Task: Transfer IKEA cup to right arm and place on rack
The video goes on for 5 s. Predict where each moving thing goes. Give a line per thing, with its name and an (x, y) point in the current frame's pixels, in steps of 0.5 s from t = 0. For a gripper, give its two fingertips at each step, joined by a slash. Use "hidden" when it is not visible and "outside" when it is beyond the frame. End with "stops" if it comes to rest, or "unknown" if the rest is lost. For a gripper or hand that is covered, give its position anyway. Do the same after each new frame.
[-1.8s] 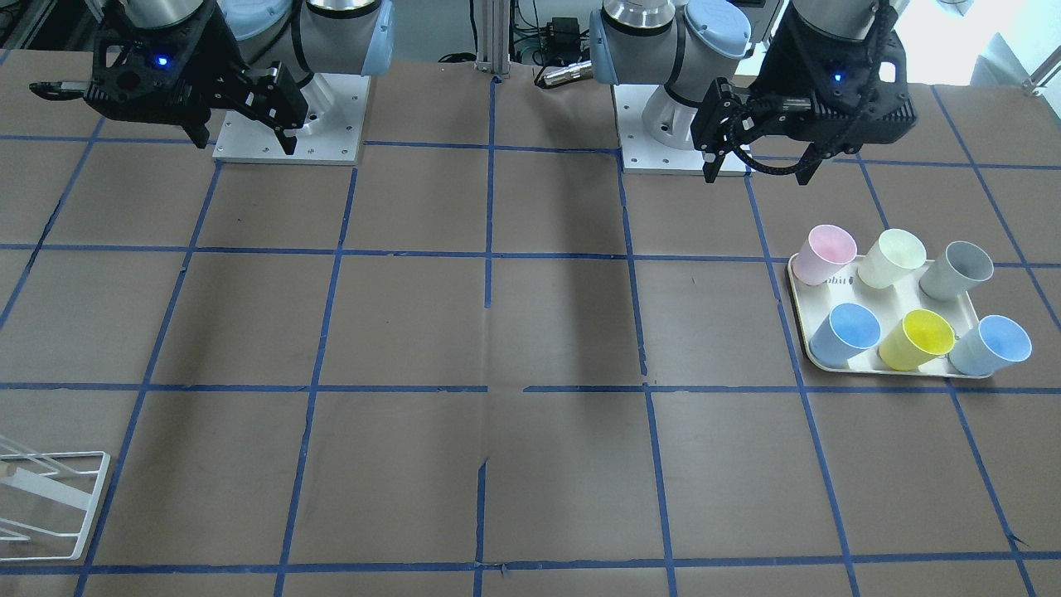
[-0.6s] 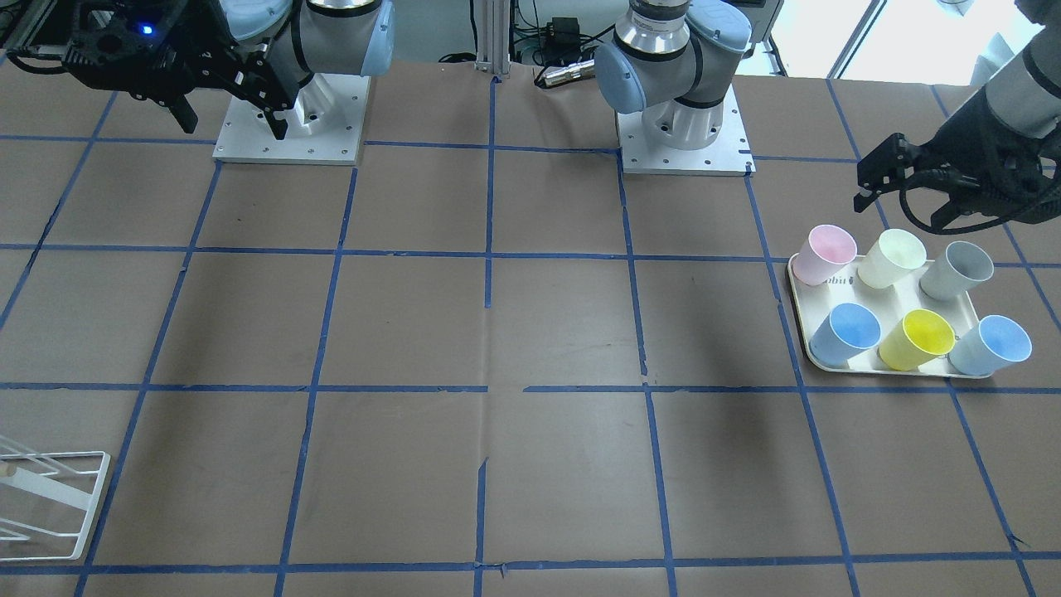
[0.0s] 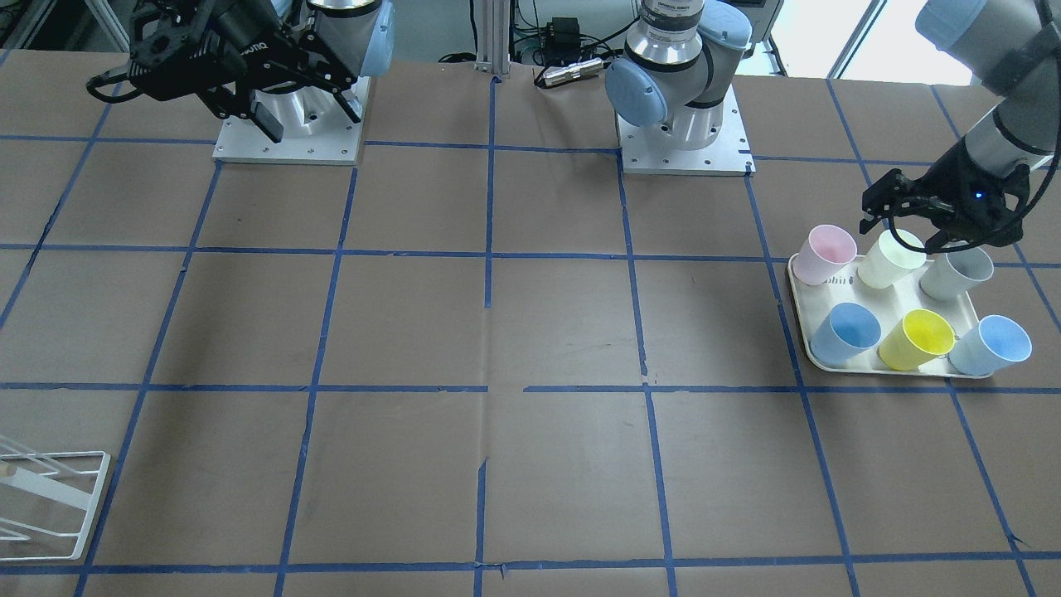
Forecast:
pink plastic cup: (824, 254) (824, 254) (824, 254) (824, 254) (824, 254) (824, 254) (825, 253) (827, 252) (826, 230) (785, 192) (683, 138)
robot's left gripper: (922, 249)/(861, 230) (895, 254)/(840, 229) (887, 263)/(835, 236) (873, 267)/(824, 239) (871, 269)/(822, 242) (869, 273)/(825, 248) (856, 270)/(829, 255) (845, 262)/(844, 262) (863, 252)/(861, 251) (829, 201)/(828, 200) (713, 158)/(712, 157)
robot's right gripper: (355, 120)/(284, 138) (440, 68)/(388, 115) (460, 54)/(430, 110) (455, 53)/(442, 112) (450, 29)/(454, 93) (452, 39)/(457, 104) (445, 33)/(459, 105) (449, 40)/(461, 113) (455, 46)/(461, 116) (453, 46)/(460, 116) (447, 50)/(454, 120)

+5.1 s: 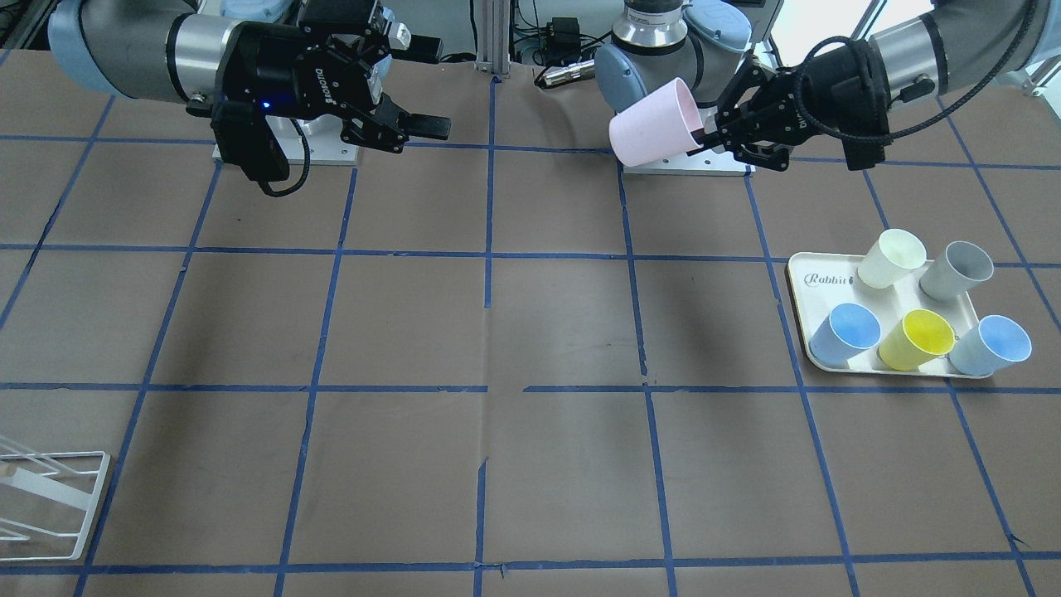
pink plastic cup: (657, 124) (565, 77) (523, 59) (505, 53) (504, 49) (504, 45) (504, 45) (500, 47) (495, 49) (460, 67) (378, 110)
robot's left gripper: (684, 147)/(684, 146) (596, 109)/(596, 107) (543, 97)/(543, 95) (530, 91)/(530, 89) (528, 85)/(528, 82) (528, 82)/(528, 80) (528, 82)/(528, 80) (528, 82)/(528, 79) (530, 97)/(528, 63) (561, 124)/(555, 31) (605, 143)/(586, 64)
robot's right gripper: (441, 56)/(449, 124) (432, 65)/(442, 130) (432, 65)/(443, 124) (434, 46)/(446, 107) (449, 33)/(459, 94) (463, 18)/(470, 78) (468, 16)/(474, 69) (474, 23)/(478, 64) (471, 26)/(475, 67) (439, 35)/(447, 76) (356, 79)/(363, 115)

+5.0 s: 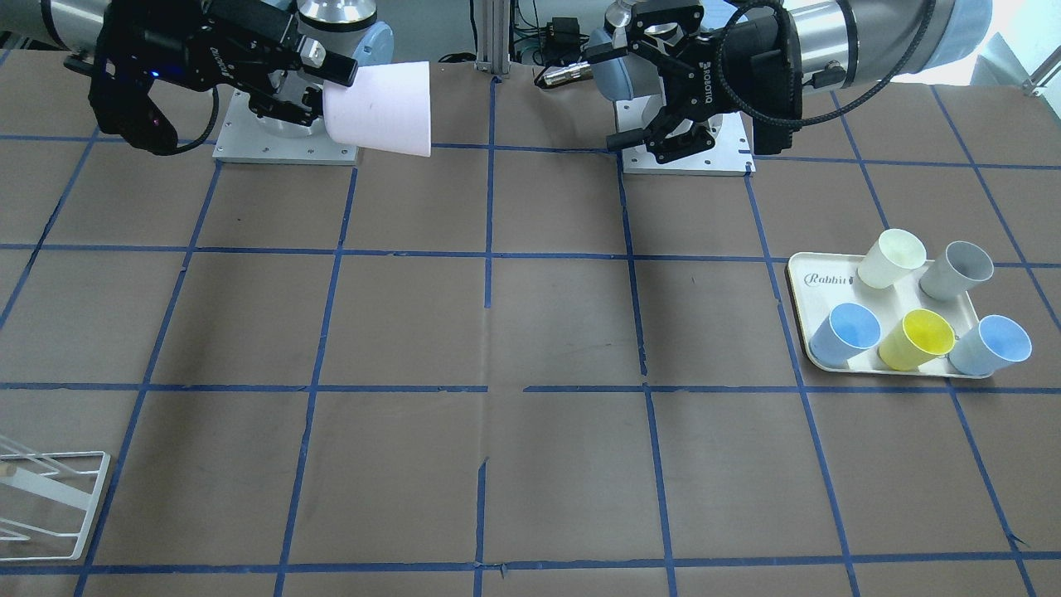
pink plastic cup: (380, 109) (276, 142) (175, 177) (109, 249) (42, 322) (11, 365) (7, 385) (3, 405) (8, 418) (15, 423) (23, 426)
robot's left gripper: (605, 142)/(586, 63) (657, 200)/(615, 147) (689, 253)/(623, 226) (755, 219)/(675, 207) (771, 204)/(690, 193) (779, 197)/(696, 186) (758, 194)/(679, 188) (756, 190)/(678, 184) (764, 200)/(684, 194) stops
robot's right gripper: (357, 79)/(364, 114) (297, 108)/(280, 130) (182, 153)/(142, 161) (97, 215)/(44, 218) (31, 296)/outside outside outside outside (6, 392)/outside (22, 401)/outside (31, 405)/outside

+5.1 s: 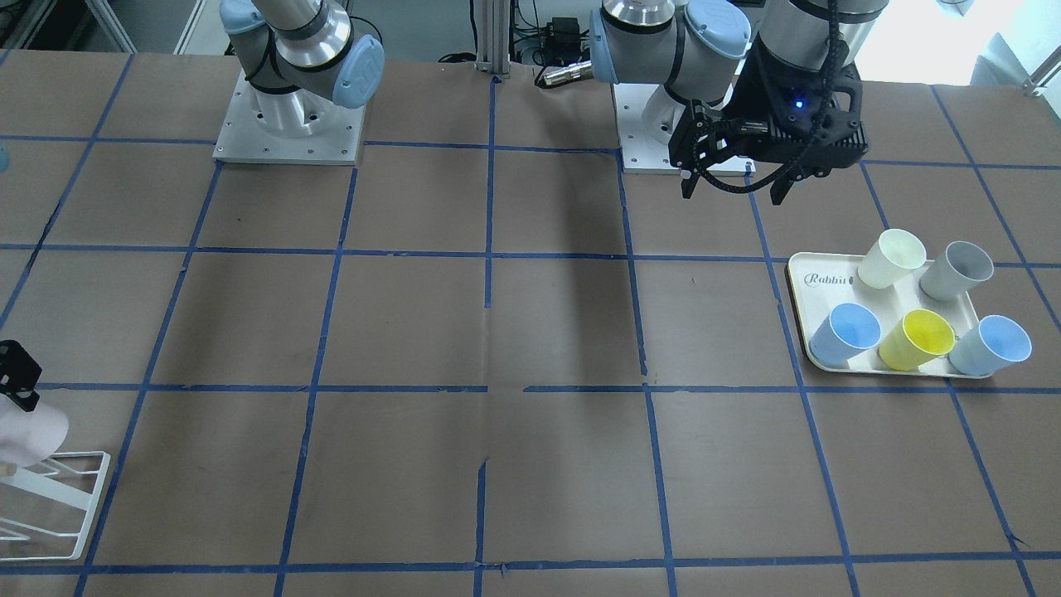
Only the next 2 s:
robot's right gripper: (33, 404)/outside (37, 393)/outside (48, 322)/outside (144, 227)/(70, 222) (262, 202)/(186, 196)

